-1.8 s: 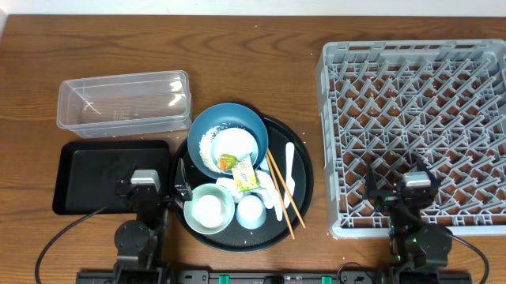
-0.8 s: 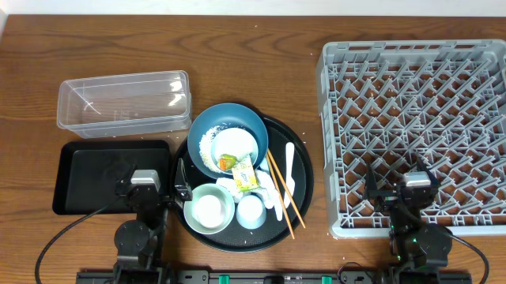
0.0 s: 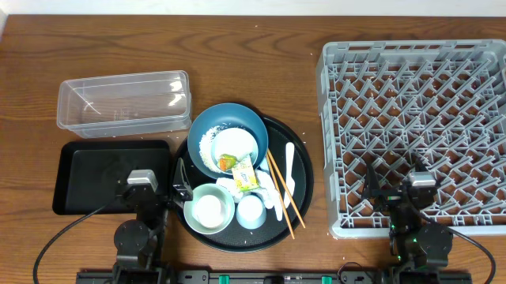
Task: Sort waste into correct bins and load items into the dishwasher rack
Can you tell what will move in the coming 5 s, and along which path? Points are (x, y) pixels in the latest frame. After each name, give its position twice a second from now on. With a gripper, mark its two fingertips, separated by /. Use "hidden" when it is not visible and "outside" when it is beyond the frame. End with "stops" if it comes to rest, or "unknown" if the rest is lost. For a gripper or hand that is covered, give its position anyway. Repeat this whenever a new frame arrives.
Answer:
yellow foil wrapper: (240, 170) (240, 170) (240, 170) (240, 170) (240, 170) (240, 170) (240, 170) (242, 170) (243, 164) (238, 146) (238, 146)
crumpled white napkin: (232, 189) (232, 189) (232, 189) (232, 189) (232, 189) (232, 189) (232, 189) (235, 188) (234, 183) (207, 158) hidden
robot's left gripper: (141, 163)/(181, 161) (140, 160)/(181, 157) (147, 155)/(189, 151) (157, 154)/(197, 148) (201, 155)/(238, 154) (205, 178)/(238, 179) (209, 182)/(238, 185) (227, 184)/(235, 186) (223, 175)/(224, 175) (201, 148)/(202, 148) (164, 111)/(165, 111)
robot's right gripper: (370, 162)/(413, 160) (377, 153)/(422, 153) (381, 140)/(427, 141) (379, 135)/(425, 137) (379, 135)/(424, 138) (379, 137)/(424, 141) stops

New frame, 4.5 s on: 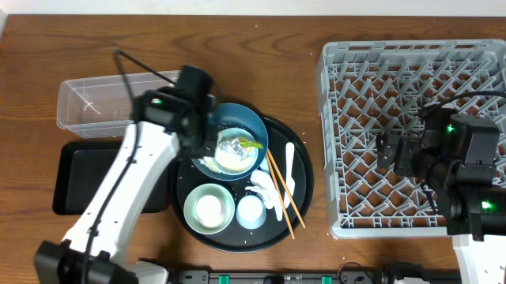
crumpled white napkin: (207, 158) hidden hidden (167, 117) (164, 120) hidden hidden hidden (159, 124) stops
robot's left gripper: (201, 148)/(202, 148) (164, 111)/(165, 111) (162, 85)/(163, 84) (164, 103)/(168, 102) (165, 105)/(169, 105) (168, 116)/(172, 115) (162, 119)/(176, 117) (182, 106)/(212, 104) (221, 129)/(252, 129) (232, 152)/(264, 134) (251, 147)/(259, 141)

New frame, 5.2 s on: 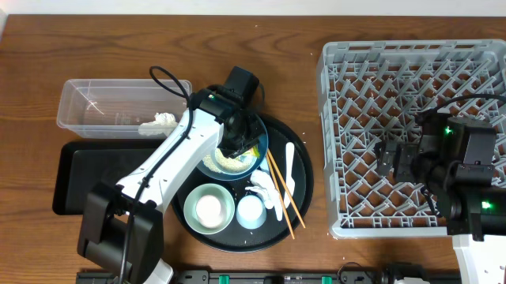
yellow foil wrapper: (241, 148) (233, 147) hidden (138, 111) hidden (135, 111) stops
robot's left gripper: (254, 144)/(255, 143) (245, 142)/(246, 142) (188, 104)/(189, 103) (132, 102)/(161, 85) (175, 129)/(205, 118) (242, 158)/(272, 165) (264, 183)/(291, 197) (258, 186)/(284, 201) (255, 191)/(280, 205) (262, 191)/(278, 200) (262, 199)/(269, 203)

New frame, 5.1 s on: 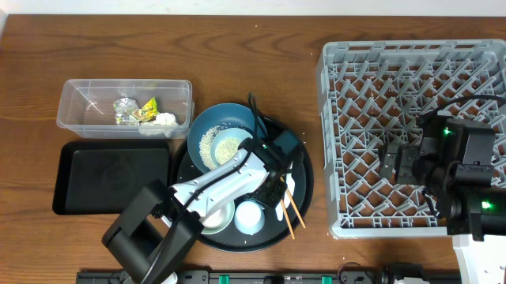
crumpled white napkin: hidden hidden (148, 85) (147, 99) (145, 117) stops
light blue cup: (249, 217) (249, 217) (249, 217) (249, 217) (249, 217) (249, 217) (249, 217) (249, 217) hidden hidden (259, 203)
robot's left gripper: (265, 200)/(267, 201) (268, 180)/(269, 180) (175, 109)/(176, 109) (142, 104)/(145, 103) (127, 132)/(156, 120) (96, 179)/(129, 150) (93, 185)/(123, 153) stops
robot's right gripper: (381, 150)/(426, 153) (380, 150)/(426, 154) (380, 151)/(426, 154) (378, 151)/(423, 154) (373, 153)/(417, 155) (315, 168)/(350, 153) (251, 206)/(276, 175) (237, 227)/(257, 194) (237, 224)/(256, 196) (240, 220)/(254, 199) (246, 209)/(259, 192)

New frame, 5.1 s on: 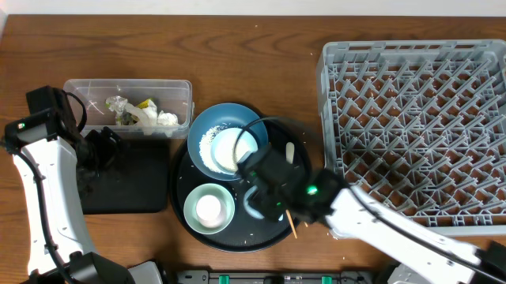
light blue cup: (259, 203) (323, 125) (432, 88) (478, 90) (480, 97) (479, 97) (476, 101) (472, 105) stops
robot's right gripper: (253, 201)/(268, 185) (326, 116)/(349, 110) (453, 73)/(480, 80) (486, 74)/outside (485, 85)/outside (487, 81)/outside (481, 78)/outside (475, 81)/outside (480, 87)/(496, 95) (479, 92)/(486, 96) (462, 85)/(470, 89)

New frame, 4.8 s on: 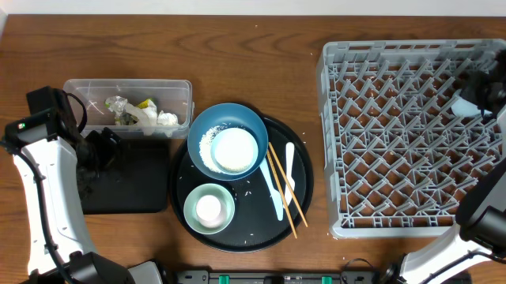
robot's right gripper: (469, 85)/(476, 89) (469, 88)/(480, 93) (493, 96)/(504, 101) (473, 91)/(482, 95) (451, 83)/(464, 88) (466, 103)/(484, 111) (468, 135)/(487, 147) (435, 158)/(452, 170) (424, 158)/(440, 169) (422, 156)/(439, 168) (392, 112)/(419, 115)

